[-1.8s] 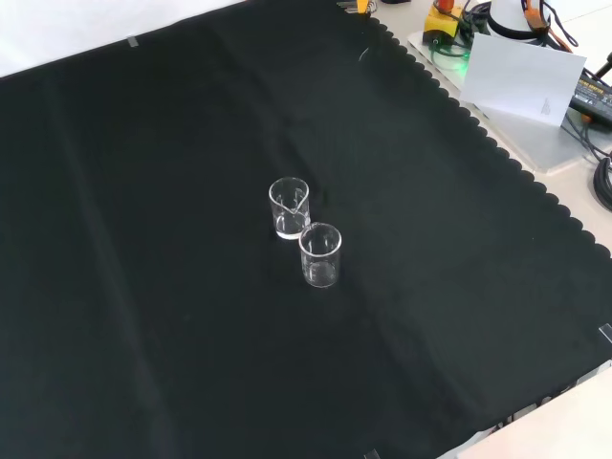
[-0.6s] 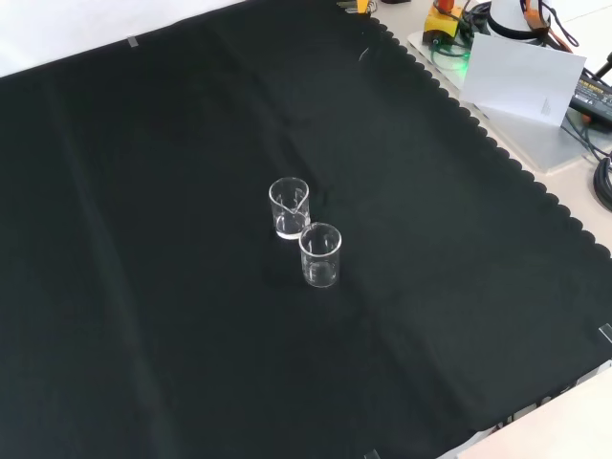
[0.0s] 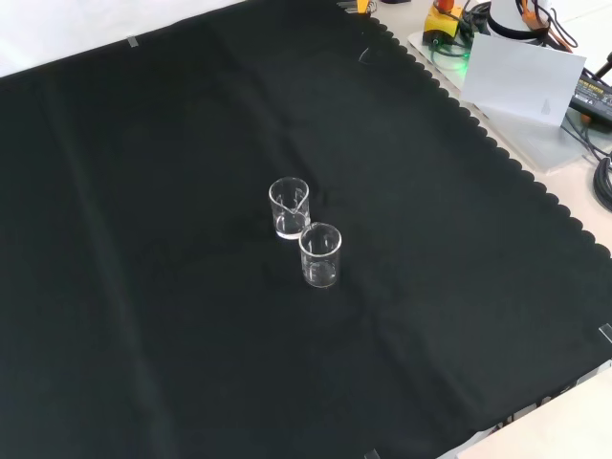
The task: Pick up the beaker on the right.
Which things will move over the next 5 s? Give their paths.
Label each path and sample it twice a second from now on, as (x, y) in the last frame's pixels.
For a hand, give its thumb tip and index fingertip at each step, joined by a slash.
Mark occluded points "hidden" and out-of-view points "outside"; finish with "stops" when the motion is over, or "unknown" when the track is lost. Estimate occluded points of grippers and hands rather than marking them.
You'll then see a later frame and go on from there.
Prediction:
white five-fingered robot hand: outside (273, 27)/(206, 15) (277, 70)/(208, 57) (298, 97)/(226, 91) (318, 124)/(243, 125) (323, 142)/(247, 147) (321, 159)/(245, 164) (318, 175)/(244, 179) (316, 185)/(242, 188) (321, 184)/(248, 192) (315, 177)/(243, 182)

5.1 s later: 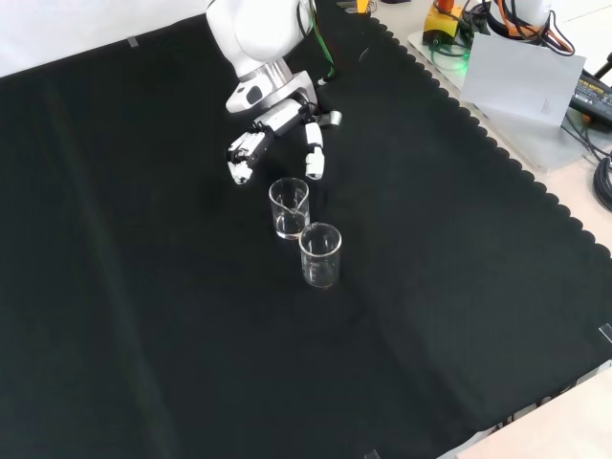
clear glass beaker: (290, 208) (290, 208) (290, 208) (290, 208) (290, 208) (289, 208) (289, 211) (291, 212) (289, 208) (287, 204) (280, 187)
white five-fingered robot hand: (314, 176)/(241, 180) (319, 181)/(248, 187) (322, 186)/(252, 193) (322, 191)/(252, 197) (321, 196)/(252, 202) (314, 198)/(245, 202) (316, 209)/(247, 214) (317, 217)/(252, 222) (314, 216)/(259, 220) (311, 214)/(265, 218) (306, 199)/(258, 203)

